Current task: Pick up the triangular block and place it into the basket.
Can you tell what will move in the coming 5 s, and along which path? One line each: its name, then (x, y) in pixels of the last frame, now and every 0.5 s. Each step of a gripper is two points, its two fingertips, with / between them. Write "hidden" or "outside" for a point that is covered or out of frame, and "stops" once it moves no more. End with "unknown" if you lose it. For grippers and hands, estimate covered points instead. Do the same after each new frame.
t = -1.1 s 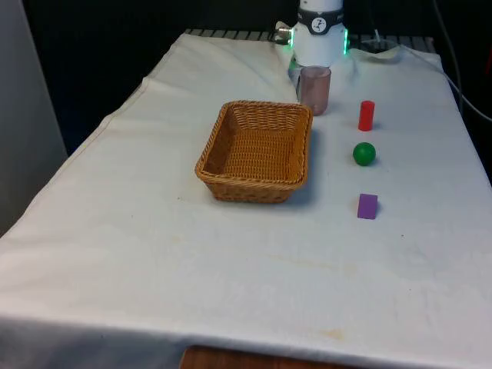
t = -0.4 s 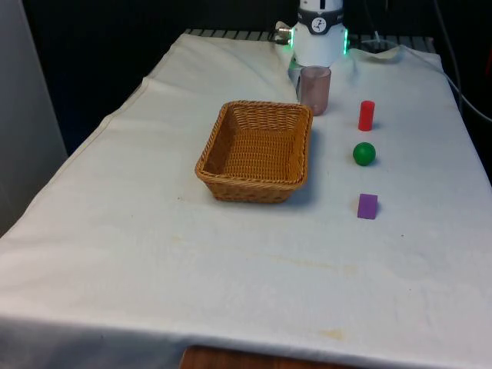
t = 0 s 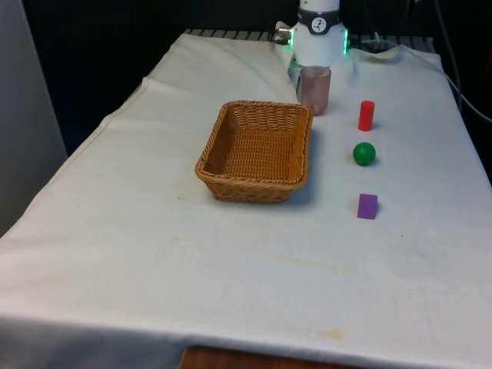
purple triangular block: (367, 206) (367, 206) (367, 206) (367, 206) (367, 206) (367, 206) (367, 206) (367, 206) (367, 206) (367, 207) (366, 193)
black two-finger gripper: (341, 17)/(408, 18) (354, 51)/(422, 52) (358, 86)/(423, 88) (358, 116)/(421, 119) (356, 139)/(417, 141) (351, 158)/(410, 160) (346, 176)/(403, 179) (345, 190)/(396, 192) (349, 196)/(389, 198) (354, 203)/(381, 204) (354, 191)/(377, 192)

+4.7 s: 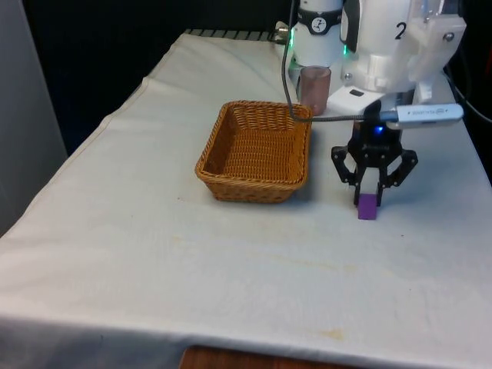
purple triangular block: (367, 207) (365, 183) (363, 160) (340, 153) (318, 146) (297, 140) (278, 133) (261, 138) (259, 148) (269, 149) (269, 157)
black two-finger gripper: (356, 205)/(378, 206) (353, 182)/(377, 183) (351, 159)/(375, 161) (329, 152)/(352, 154) (308, 146)/(329, 148) (287, 139)/(307, 141) (268, 132)/(288, 136) (252, 137)/(271, 140) (242, 145)/(269, 150) (233, 136)/(280, 145) (233, 125)/(282, 134)

